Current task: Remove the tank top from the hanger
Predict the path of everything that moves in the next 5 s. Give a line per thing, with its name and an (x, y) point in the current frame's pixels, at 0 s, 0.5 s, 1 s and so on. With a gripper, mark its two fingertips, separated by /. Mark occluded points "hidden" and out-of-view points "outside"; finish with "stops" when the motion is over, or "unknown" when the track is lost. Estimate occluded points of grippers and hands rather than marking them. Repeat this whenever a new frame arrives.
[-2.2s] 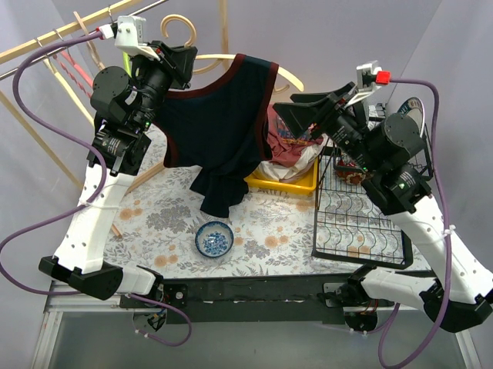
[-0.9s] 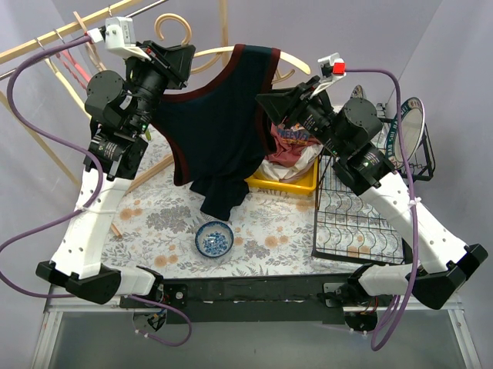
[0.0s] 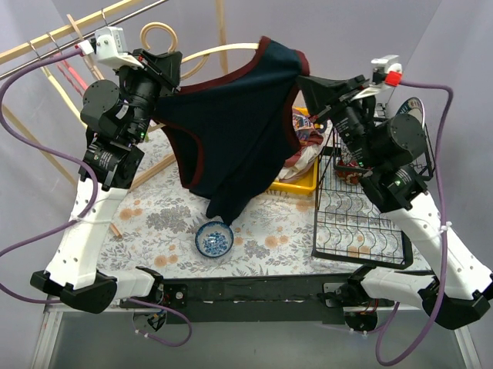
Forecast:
navy tank top with maroon trim: (233, 127) (243, 137) (228, 146) (225, 152) (220, 155) (220, 159) (221, 164) (220, 164) (231, 168) (231, 173) (230, 173)
beige clothes hanger: (210, 77) (214, 71) (207, 53) (209, 49) (198, 47) (209, 38) (227, 22) (217, 15) (235, 21) (246, 28) (252, 27)
robot's left gripper: (175, 51)/(176, 51) (169, 43)/(170, 42) (164, 28)/(165, 28) (164, 20)/(164, 20) (134, 14)/(134, 14) (161, 7)/(161, 7) outside outside outside (215, 12)/(215, 12) (214, 7)/(214, 7)
robot's right gripper: (301, 74)/(301, 74) (313, 86)/(313, 86) (295, 111)/(295, 111) (279, 105)/(279, 105) (287, 89)/(287, 89) (268, 99)/(268, 99) (252, 120)/(252, 120) (249, 118)/(249, 118) (262, 99)/(262, 99) (241, 117)/(241, 117) (249, 122)/(263, 108)

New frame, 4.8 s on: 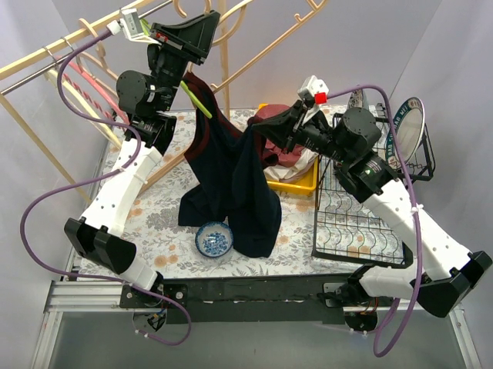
navy tank top with maroon trim: (230, 176) (230, 170) (230, 171) (229, 173) (229, 174) (229, 174) (225, 178) (223, 183) (221, 188) (234, 181) (263, 143)
beige clothes hanger: (250, 31) (253, 23) (254, 21) (255, 24) (254, 32) (246, 31) (243, 50) (239, 61) (241, 56) (220, 23) (174, 27)
robot's left gripper: (216, 12)/(217, 12) (212, 5)/(213, 5) outside (215, 2)/(215, 2) (222, 10)/(222, 10) (221, 6)/(222, 7) (229, 21)/(230, 21) (233, 30)/(234, 30) (234, 27)/(235, 27) outside outside
robot's right gripper: (253, 123)/(253, 123) (241, 114)/(259, 95) (224, 118)/(238, 94) (219, 113)/(219, 113) (230, 99)/(230, 99) (224, 100)/(224, 100) (216, 109)/(216, 109) (204, 117)/(204, 117) (206, 118)/(206, 118) (248, 99)/(248, 99) (281, 27)/(281, 27)

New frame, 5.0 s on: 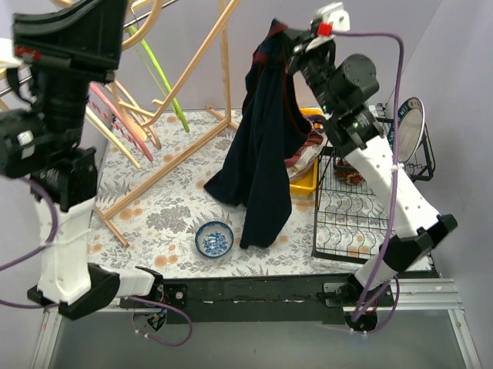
navy tank top with maroon trim: (263, 142) (277, 100) (275, 137) (274, 151) stops
beige clothes hanger: (173, 27) (150, 65) (187, 87) (195, 114) (198, 136) (202, 146) (207, 155) (217, 119) (239, 56) (241, 45) (213, 35)
robot's left gripper: outside (78, 46)/(79, 47) (136, 70)/(137, 71) (150, 90)/(151, 91) (172, 106)/(173, 107) (190, 128)/(190, 129) (204, 132)/(204, 133) (181, 91)/(202, 122) (114, 92)/(141, 130) (146, 143)/(169, 165) (164, 164)/(185, 184)
robot's right gripper: (281, 26)/(281, 26) outside (279, 91)/(279, 91) (262, 110)/(282, 99) (294, 81)/(323, 65) (310, 151)/(319, 106) (293, 167)/(291, 151) (301, 147)/(303, 138) (319, 104)/(324, 95) (291, 72)/(298, 67) (247, 59)/(253, 55)

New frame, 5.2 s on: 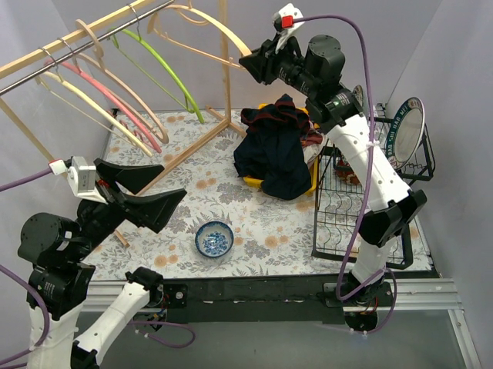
navy tank top with maroon trim: (275, 149) (275, 149) (275, 149) (274, 147) (273, 145) (280, 137) (288, 128) (288, 128) (282, 137) (278, 147) (278, 148)
beige clothes hanger: (200, 31) (191, 38) (183, 44) stops
robot's left gripper: (164, 164)/(184, 184) (164, 163)/(184, 185) (183, 174)/(204, 189) (175, 191)/(195, 211) (170, 189)/(191, 209) (168, 188)/(189, 208) (164, 186)/(185, 206) (164, 183)/(185, 204) (161, 182)/(182, 203) (155, 180)/(179, 199) (149, 180)/(173, 199)
robot's right gripper: (240, 58)/(246, 54) (215, 71)/(224, 65) (251, 123)/(275, 111) (256, 153)/(276, 145) (287, 116)/(287, 116) (300, 82)/(300, 82) (320, 90)/(321, 90) (334, 68)/(334, 68) (288, 104)/(288, 104) (280, 146)/(281, 145) (280, 137)/(294, 135)

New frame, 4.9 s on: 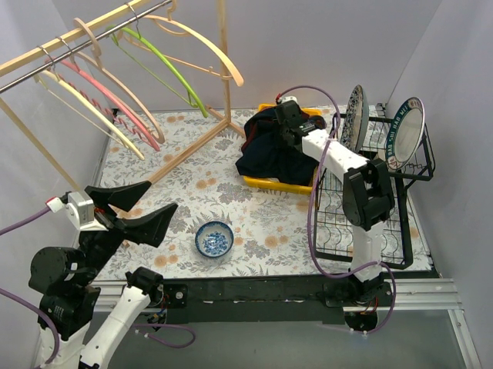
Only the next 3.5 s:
robot's left gripper: (150, 180)/(174, 199) (148, 179)/(172, 199) (145, 179)/(169, 200) (147, 179)/(171, 199) (145, 173)/(170, 194) (167, 181)/(186, 197) (175, 186)/(192, 199) (174, 188)/(190, 202)
robot's right gripper: (280, 142)/(291, 141) (266, 129)/(285, 125) (267, 170)/(273, 167) (274, 176)/(280, 174) (267, 163)/(290, 155) (285, 172)/(309, 160) (302, 188)/(323, 176) (303, 191)/(324, 181)

